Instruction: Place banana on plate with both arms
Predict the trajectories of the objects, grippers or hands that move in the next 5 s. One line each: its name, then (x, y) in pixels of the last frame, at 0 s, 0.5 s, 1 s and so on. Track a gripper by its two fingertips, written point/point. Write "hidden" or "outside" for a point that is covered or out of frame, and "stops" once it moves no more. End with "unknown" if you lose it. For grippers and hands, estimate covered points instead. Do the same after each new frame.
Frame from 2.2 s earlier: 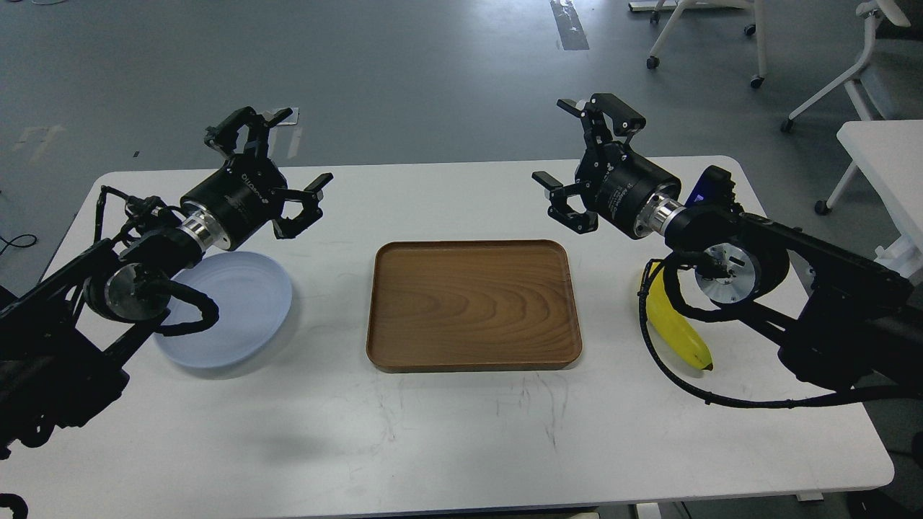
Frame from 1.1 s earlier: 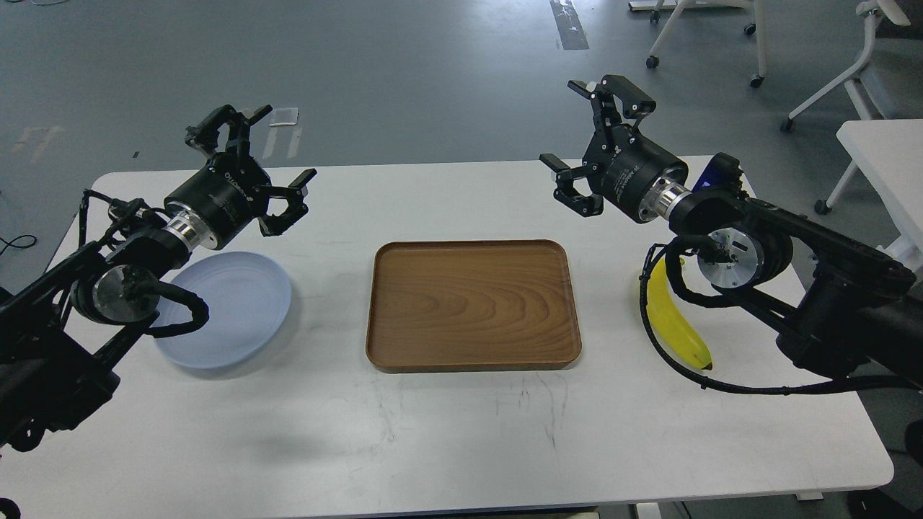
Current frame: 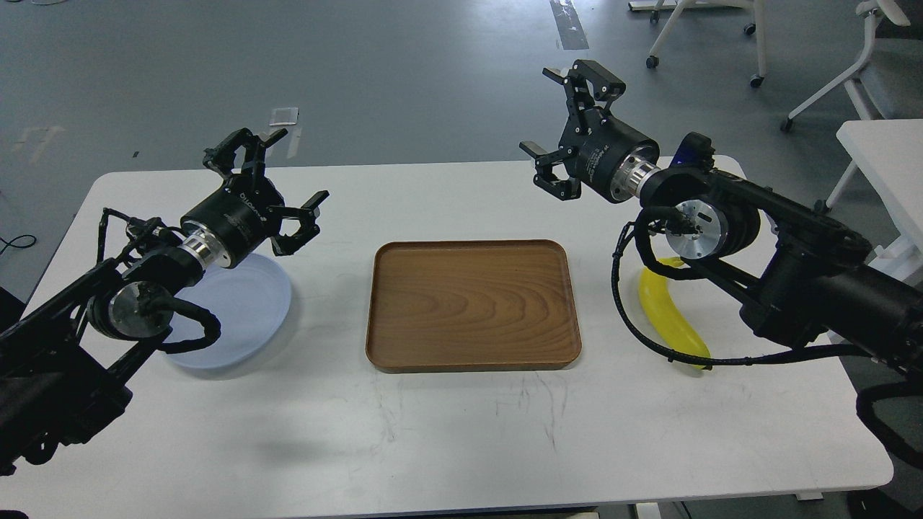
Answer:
light blue plate: (222, 310) (222, 310) (222, 310) (222, 310) (222, 310) (222, 310) (222, 310) (220, 308) (222, 301) (250, 264) (304, 228)
robot's left gripper: (278, 128)/(320, 183) (275, 112)/(301, 171) (260, 98)/(241, 132) (233, 245)/(192, 241) (190, 278)/(146, 282) (173, 294)/(129, 304) (183, 301)/(150, 309) (162, 311)/(162, 311) (161, 299)/(161, 299) (185, 251)/(185, 251) (243, 203)/(243, 203)
robot's right gripper: (546, 73)/(523, 140) (559, 78)/(536, 144) (595, 75)/(569, 141) (607, 73)/(581, 139) (609, 72)/(582, 138) (608, 72)/(582, 138) (609, 71)/(583, 137) (616, 70)/(589, 136) (620, 65)/(591, 131) (623, 60)/(594, 126) (624, 55)/(594, 122)

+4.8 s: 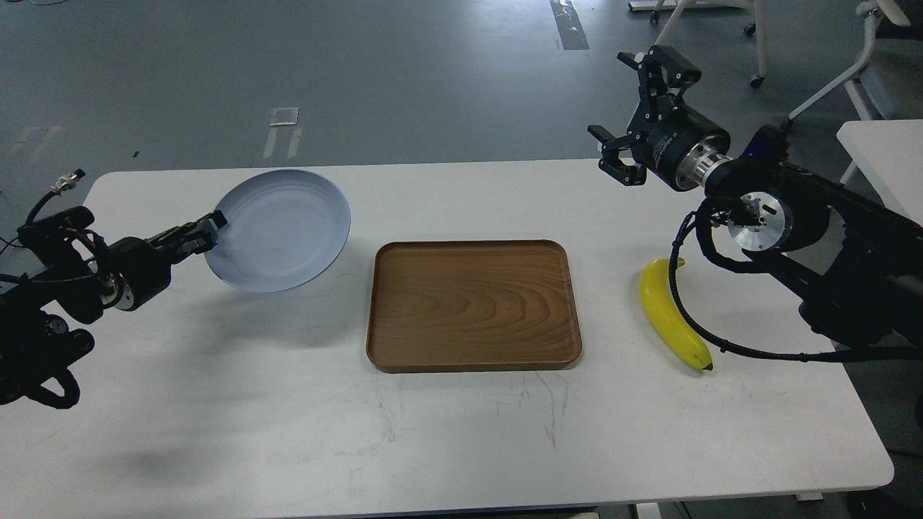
light blue plate: (277, 231) (367, 221) (480, 271) (472, 278) (463, 286) (456, 293) stops
robot's left gripper: (219, 217)/(219, 217) (318, 186)/(318, 186) (439, 212)/(439, 212) (455, 228)/(455, 228) (430, 239)/(430, 239) (422, 244)/(422, 244) (431, 245)/(416, 237) (461, 250)/(432, 235) (364, 18)/(358, 74) (377, 45)/(399, 117) (332, 81)/(353, 150)
robot's right gripper: (623, 57)/(594, 124) (631, 49)/(601, 117) (646, 38)/(613, 106) (680, 14)/(642, 85) (682, 15)/(643, 85) (682, 16)/(643, 86) (682, 15)/(644, 86) (682, 16)/(644, 86) (720, 17)/(697, 87) (718, 45)/(725, 99) (732, 152)/(772, 167)

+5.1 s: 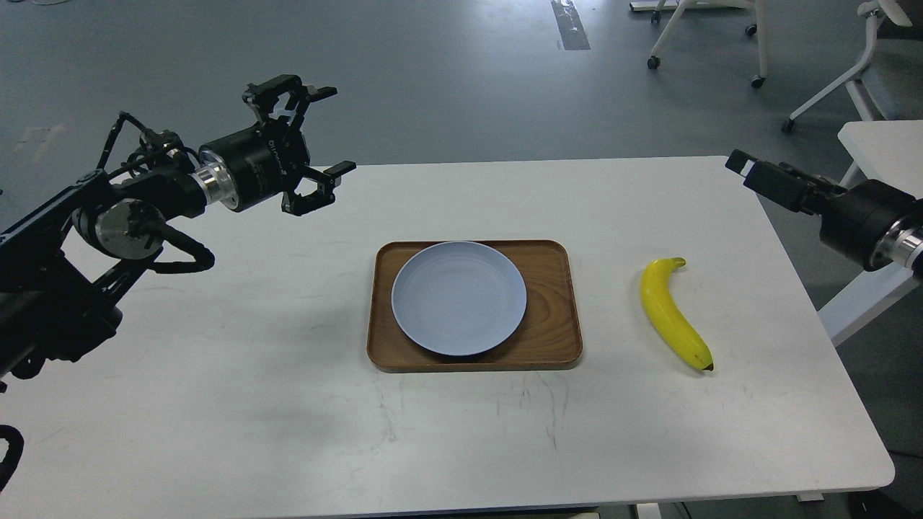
yellow banana: (669, 314) (669, 314) (669, 314) (669, 314) (669, 314) (669, 314) (669, 314) (668, 314) (668, 313) (667, 308) (659, 284)
robot's left gripper: (329, 85)/(350, 153) (327, 92)/(348, 159) (327, 97)/(349, 164) (319, 91)/(344, 158) (318, 94)/(343, 161) (316, 94)/(342, 161) (313, 97)/(338, 163) (310, 101)/(335, 166) stops
robot's right gripper: (733, 164)/(775, 175) (723, 205)/(771, 199) (712, 235)/(759, 224) (704, 252)/(751, 235) (700, 257)/(747, 239) (661, 294)/(705, 275) (645, 305)/(686, 289) (642, 312)/(668, 302) (654, 318)/(660, 316) (652, 310)/(652, 310) (651, 283)/(651, 283)

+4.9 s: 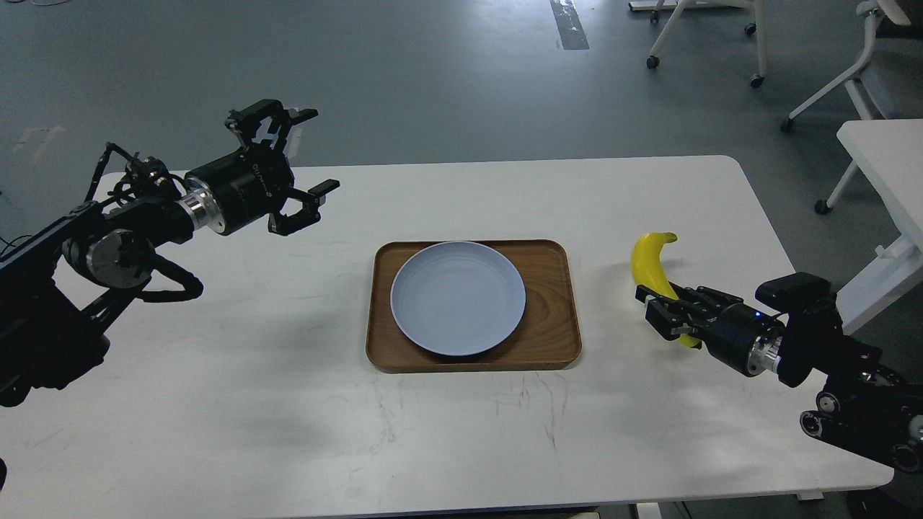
yellow banana: (662, 290) (633, 237) (543, 245) (512, 255) (481, 265) (471, 272) (468, 279) (465, 285) stops
robot's left gripper: (310, 106)/(334, 171) (312, 106)/(336, 171) (312, 104)/(335, 169) (308, 104)/(332, 169) (304, 106)/(329, 172) (295, 110)/(321, 175) (293, 113)/(318, 177) (292, 113)/(317, 178) (291, 113)/(316, 178) (295, 107)/(323, 172) (313, 121)/(345, 182)
robot's right gripper: (648, 289)/(648, 289) (626, 241)/(626, 241) (529, 256)/(529, 256) (479, 260)/(479, 260) (447, 279)/(447, 279) (469, 288)/(469, 288) (474, 296)/(474, 296) (453, 310)/(484, 278) (458, 266)/(497, 238) (500, 66)/(531, 100) (566, 58)/(552, 124)

